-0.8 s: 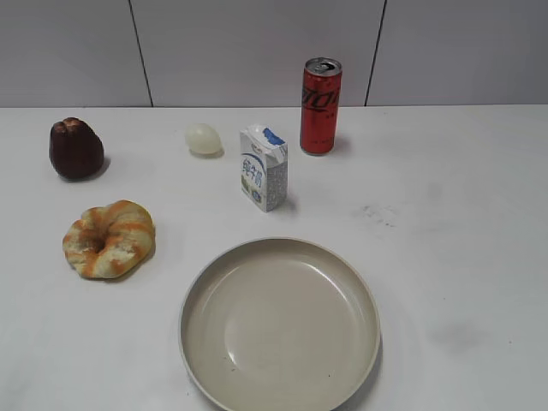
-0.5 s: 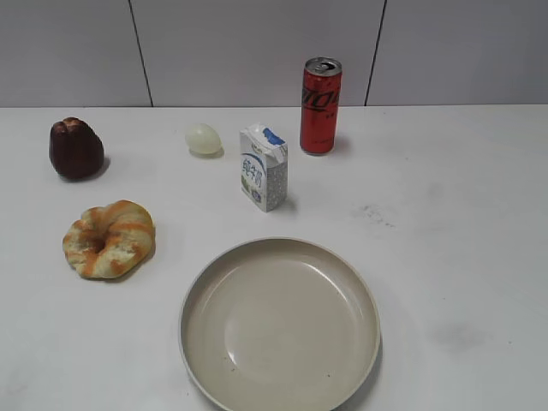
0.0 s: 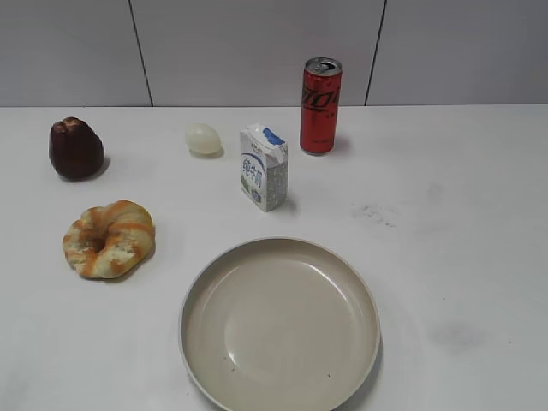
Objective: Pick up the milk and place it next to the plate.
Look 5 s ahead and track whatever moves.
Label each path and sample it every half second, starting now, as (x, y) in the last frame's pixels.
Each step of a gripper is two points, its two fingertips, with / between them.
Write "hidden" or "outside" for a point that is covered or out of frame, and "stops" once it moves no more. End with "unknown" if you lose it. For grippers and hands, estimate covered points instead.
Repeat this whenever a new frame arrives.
white and blue milk carton: (264, 168) (264, 168) (264, 168) (264, 168) (264, 169) (263, 170) (265, 172) (285, 185) (298, 195) (287, 198) (296, 204)
robot's right gripper: outside outside outside (482, 86)/(515, 79) (308, 104)/(331, 82) (253, 154)/(276, 135) (253, 157)/(265, 148) (299, 123)/(305, 110) (292, 184)/(295, 170) (284, 190)/(285, 175) (275, 187)/(280, 149)

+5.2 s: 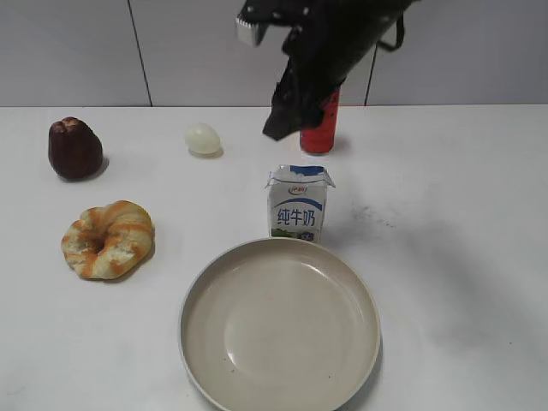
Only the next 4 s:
robot's right gripper: (273, 137)/(286, 100) (439, 73)/(475, 57) outside outside outside outside stops

